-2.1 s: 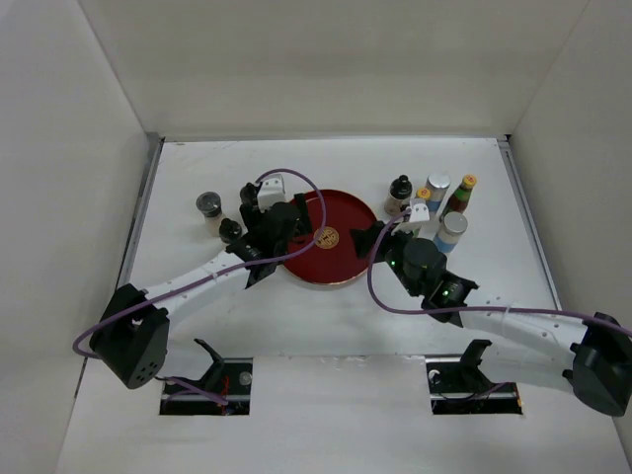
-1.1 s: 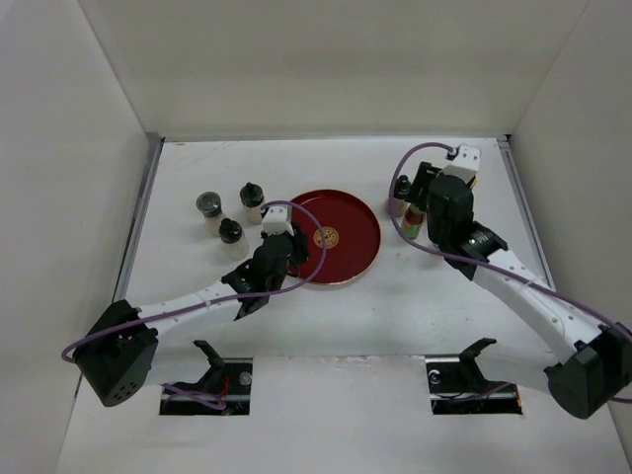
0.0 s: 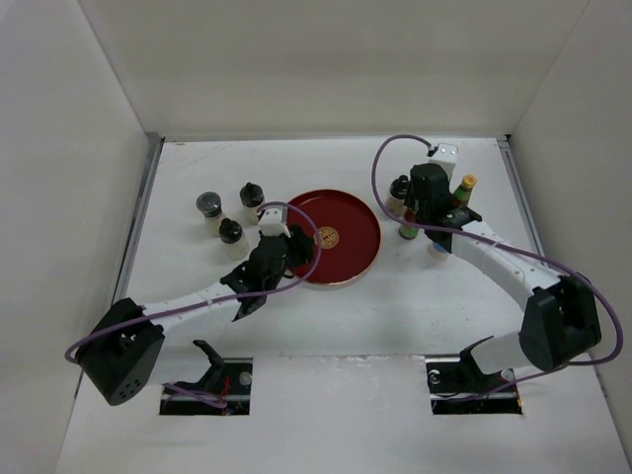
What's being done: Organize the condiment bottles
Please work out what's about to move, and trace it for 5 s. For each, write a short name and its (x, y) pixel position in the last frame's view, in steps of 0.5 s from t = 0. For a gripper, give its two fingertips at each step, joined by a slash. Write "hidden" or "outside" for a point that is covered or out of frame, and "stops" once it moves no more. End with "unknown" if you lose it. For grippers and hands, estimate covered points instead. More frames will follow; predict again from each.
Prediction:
yellow-capped sauce bottle: (414, 216) (403, 199) (348, 192) (326, 190) stops
yellow-capped sauce bottle: (458, 200) (458, 200) (458, 200) (458, 200) (458, 200) hidden hidden hidden hidden (389, 186) (351, 191)
robot's left gripper: (295, 239)/(311, 238) (288, 238)/(304, 236) (278, 238)/(298, 235) (280, 238)/(300, 235) stops
robot's right gripper: (415, 190)/(428, 192) (420, 173)/(434, 175) (348, 164)/(361, 164) (321, 165)/(334, 163) (322, 152)/(343, 150) (455, 153)/(478, 163) (464, 169)/(484, 179) (464, 177)/(476, 183) (480, 156)/(494, 163) (383, 149)/(398, 149) (345, 172)/(358, 171)

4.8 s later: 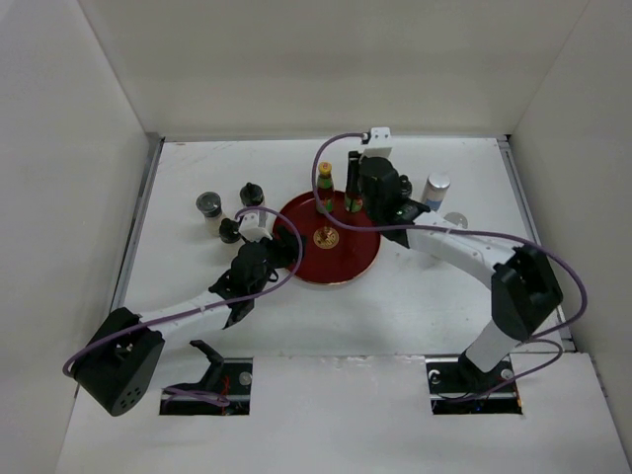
black-capped brown spice jar: (398, 197) (398, 197) (398, 197) (398, 197) (398, 197) (399, 195) (386, 199) (364, 214) stops
robot's right gripper: (352, 165)/(366, 164) (343, 171)/(356, 171) (359, 159)/(384, 160) (388, 181)/(415, 185) (390, 181)/(414, 185) (392, 182)/(412, 186) (374, 182)/(395, 184) (356, 203)/(377, 204) (365, 195)/(392, 197) (430, 164)/(460, 175) (431, 175)/(451, 181)

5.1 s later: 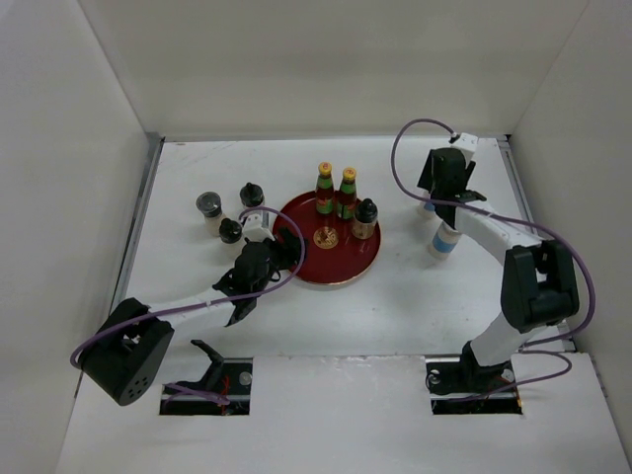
silver-lidded shaker with blue label: (433, 196) (391, 177) (336, 218) (336, 225) stops
silver-lidded shaker with blue label: (447, 235) (447, 235) (447, 235) (447, 235) (447, 235) (447, 235) (447, 235) (440, 235) (386, 231) (362, 237) (359, 238)
robot's left gripper: (286, 243)/(306, 239) (285, 242)/(306, 239) (277, 238)/(297, 234) (276, 238)/(296, 234) (277, 240)/(297, 235) (278, 241)/(299, 237) (280, 242)/(301, 238) (281, 242)/(302, 238) (282, 244)/(303, 239) (277, 242)/(299, 237) (272, 236)/(294, 230)
robot's right gripper: (430, 175)/(451, 181) (390, 159)/(415, 160) (325, 200)/(347, 194) (323, 209)/(345, 203) (325, 202)/(353, 196) (444, 180)/(459, 187) (446, 209)/(477, 222) (441, 214)/(463, 224) (382, 213)/(406, 215) (354, 221)/(376, 221) (345, 217)/(374, 215)

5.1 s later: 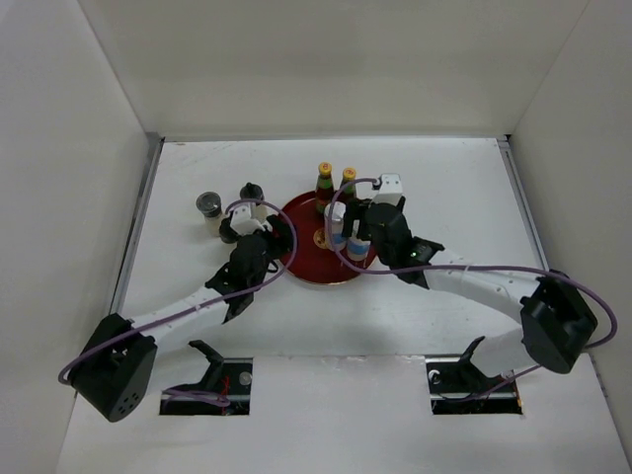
black-capped white bottle: (233, 238) hidden (233, 238) (233, 238) (233, 238) (279, 206) (301, 209) stops
robot's left gripper: (271, 232)/(293, 225) (238, 221)/(265, 208) (206, 232)/(235, 216) (214, 236)/(242, 223) (219, 236)/(240, 227) (268, 198)/(290, 193) (291, 204)/(312, 202) (285, 196)/(315, 191) (236, 199)/(265, 188) (236, 198)/(263, 188) (239, 195)/(259, 187)
robot's right gripper: (345, 214)/(376, 213) (370, 216)/(374, 216) (355, 227)/(376, 226) (349, 232)/(371, 230) (349, 232)/(371, 229) (358, 229)/(367, 229) (359, 225)/(382, 224) (364, 223)/(389, 223) (362, 224)/(389, 224) stops

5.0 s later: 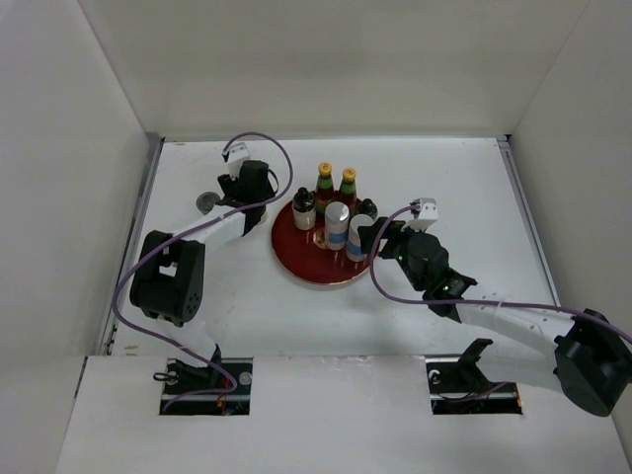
black-capped white bottle: (254, 202) (265, 206) (287, 219) (295, 235) stops
robot's left gripper: (239, 195)/(259, 187) (238, 194)/(260, 186) (274, 210)/(298, 207) (281, 222)/(304, 220) (263, 222)/(294, 216) (210, 218)/(240, 202) (198, 213)/(226, 195) (199, 210)/(217, 197) (210, 216)/(231, 205) (229, 233)/(254, 226) (280, 242)/(305, 242)
robot's right gripper: (359, 227)/(388, 227) (359, 227)/(388, 227) (361, 225)/(391, 226) (361, 225)/(391, 226) (361, 225)/(391, 226) (361, 226)/(390, 226) (361, 225)/(391, 226) (361, 226)/(390, 227) (361, 227)/(390, 227) (365, 223)/(395, 225) (372, 218)/(402, 222)

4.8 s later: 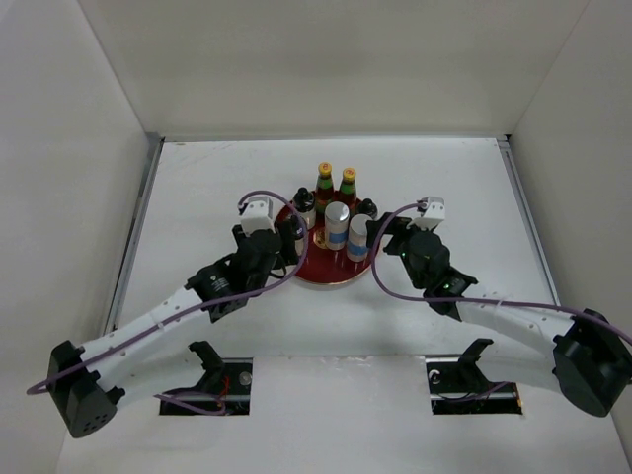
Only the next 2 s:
robot's left gripper: (266, 241)/(291, 240) (305, 236)/(329, 238) (312, 233)/(342, 236) (295, 209)/(335, 213) (221, 238)/(254, 221)
robot's right gripper: (369, 221)/(399, 223) (374, 217)/(405, 221) (380, 214)/(411, 219) (389, 214)/(421, 220) (401, 222)/(434, 230)

